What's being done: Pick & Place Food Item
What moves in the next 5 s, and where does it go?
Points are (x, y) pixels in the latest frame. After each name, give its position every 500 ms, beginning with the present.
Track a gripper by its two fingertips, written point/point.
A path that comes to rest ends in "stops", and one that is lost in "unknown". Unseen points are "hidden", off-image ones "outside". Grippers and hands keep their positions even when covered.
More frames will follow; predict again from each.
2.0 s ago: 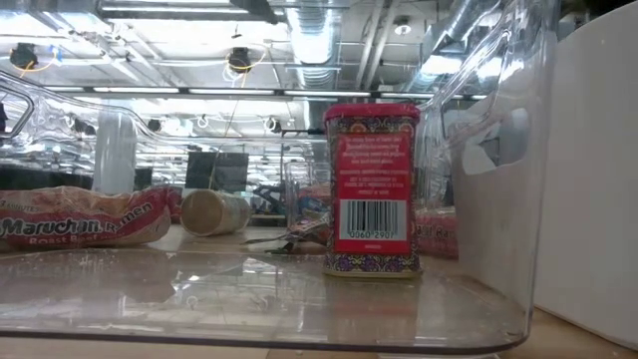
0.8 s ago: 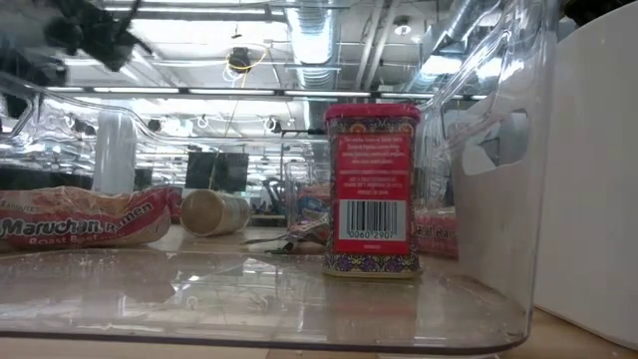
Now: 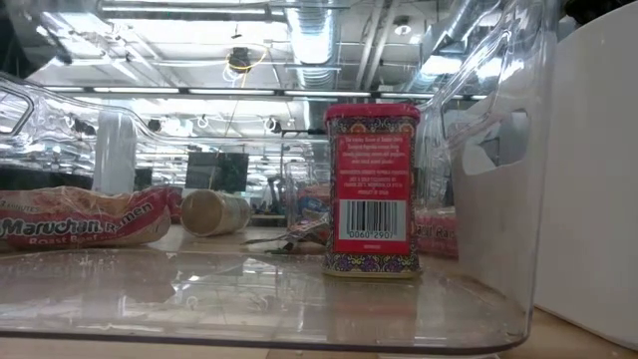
green and pink snack packet: hidden hidden hidden hidden hidden hidden hidden hidden (252, 46) (302, 94) (316, 137)
robot's left gripper: outside outside outside outside outside outside outside outside outside (315, 70)/(315, 70) (324, 108)/(324, 109)
robot's right gripper: (518, 113)/(518, 113) (517, 109)/(517, 109) (523, 109)/(523, 109) (523, 109)/(523, 109) (523, 109)/(523, 109) (523, 109)/(523, 109) (523, 109)/(523, 109) (518, 113)/(518, 113) (517, 113)/(517, 113) (502, 121)/(502, 121) (502, 132)/(502, 132)

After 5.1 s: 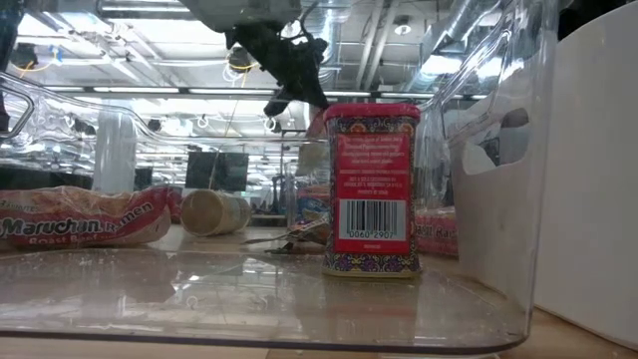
green and pink snack packet: (317, 146) (322, 159) (321, 168) (321, 179) (321, 180) (321, 181) (321, 183) (322, 188) stops
robot's left gripper: (325, 107)/(325, 108) (322, 118)/(322, 118) (319, 133)/(319, 133) (329, 138)/(328, 140) (334, 122)/(332, 127) (310, 130)/(310, 130) (323, 154)/(323, 154) (337, 163)/(337, 163) (339, 164)/(339, 164) (318, 96)/(318, 95) (249, 14)/(245, 10)
robot's right gripper: (502, 132)/(502, 132) (503, 135)/(503, 135) (501, 137)/(501, 137) (506, 147)/(506, 147) (508, 147)/(508, 147) (506, 143)/(506, 143) (504, 137)/(504, 137) (506, 137)/(506, 137) (511, 138)/(511, 138) (505, 153)/(505, 153) (491, 167)/(491, 167)

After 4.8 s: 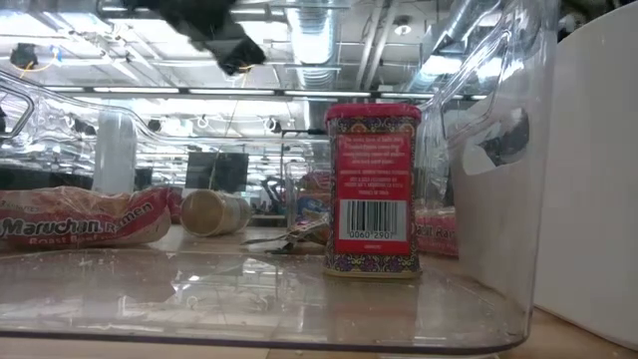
glass spice jar with cork lid: hidden hidden hidden hidden hidden hidden hidden hidden (386, 16) (297, 28) (208, 39)
robot's left gripper: (265, 62)/(262, 58) outside (222, 47)/(222, 50) (218, 61)/(217, 65) (218, 64)/(217, 68) (219, 61)/(217, 64) (219, 61)/(217, 64) (219, 63)/(218, 67) (220, 79)/(224, 82) (206, 91)/(213, 95) (202, 94)/(209, 99)
robot's right gripper: (498, 158)/(498, 158) (469, 171)/(473, 173) (429, 112)/(428, 128) (413, 173)/(415, 176) (424, 194)/(426, 197) (424, 218)/(425, 219) (422, 218)/(423, 219) (418, 159)/(417, 163) outside/(376, 19) outside outside

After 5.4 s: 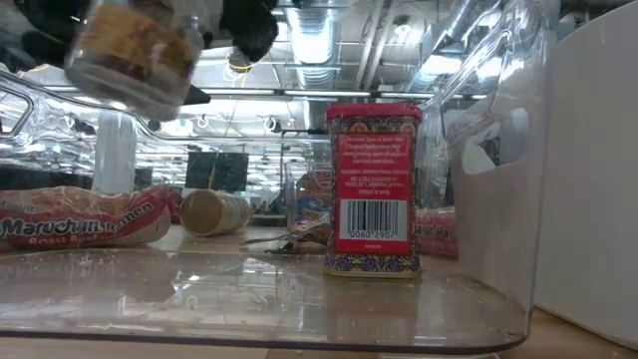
glass spice jar with cork lid: (137, 49) (117, 70) (103, 88) (118, 101) (161, 160) (193, 207) (188, 210) stops
robot's left gripper: (202, 94)/(209, 99) (203, 94)/(210, 99) (203, 94)/(210, 99) (202, 94)/(210, 99) (203, 95)/(210, 99) (203, 95)/(210, 100) (203, 95)/(210, 100) (205, 95)/(211, 99) (203, 57)/(204, 56) outside outside
robot's right gripper: (140, 27)/(146, 64) (93, 54)/(111, 88) (107, 73)/(123, 101) (124, 90)/(135, 112) (155, 177)/(161, 183) (187, 199)/(190, 199) (172, 151)/(181, 157) (186, 136)/(190, 144) (365, 25)/(360, 27) (426, 40)/(423, 46) (450, 78)/(447, 81)

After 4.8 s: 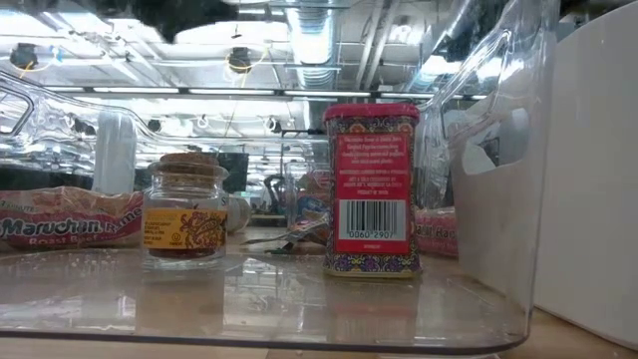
glass spice jar with cork lid: (185, 211) (185, 211) (185, 211) (190, 212) (215, 212) (232, 213) (237, 213) stops
robot's left gripper: (237, 11)/(237, 10) outside (101, 96)/(100, 96) (140, 142)/(140, 142) (144, 148)/(144, 148) (231, 121)/(231, 121) (230, 64)/(230, 64) (158, 132)/(150, 129) (130, 164)/(117, 153) (102, 167)/(90, 158) (83, 205)/(68, 198)
robot's right gripper: (445, 61)/(442, 65) (450, 81)/(447, 83) (454, 64)/(449, 68) (456, 58)/(450, 63) (456, 57)/(450, 62) (458, 56)/(451, 62) (459, 56)/(452, 62) (461, 60)/(454, 65) (461, 63)/(454, 68) stops

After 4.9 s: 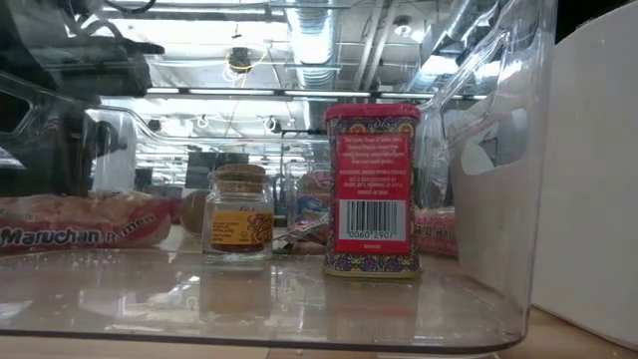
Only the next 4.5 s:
Maruchan ramen packet: (82, 222) (85, 222) (101, 214) (141, 193) (221, 156) (289, 106) (322, 137) (329, 193) (328, 204) (328, 204)
robot's left gripper: (82, 201)/(66, 194) (86, 203)/(78, 200) (101, 190)/(101, 190) (143, 164)/(143, 164) (216, 126)/(216, 126) (288, 75)/(288, 75) (324, 85)/(324, 85) (335, 136)/(335, 136) (330, 139)/(330, 139) (297, 71)/(297, 71)
robot's right gripper: (463, 66)/(456, 71) (463, 66)/(456, 71) (463, 66)/(456, 71) (463, 66)/(456, 71) (463, 66)/(456, 71) (464, 67)/(456, 71) (465, 70)/(458, 74) (469, 78)/(461, 81) (470, 79)/(462, 82) (472, 110)/(469, 110)

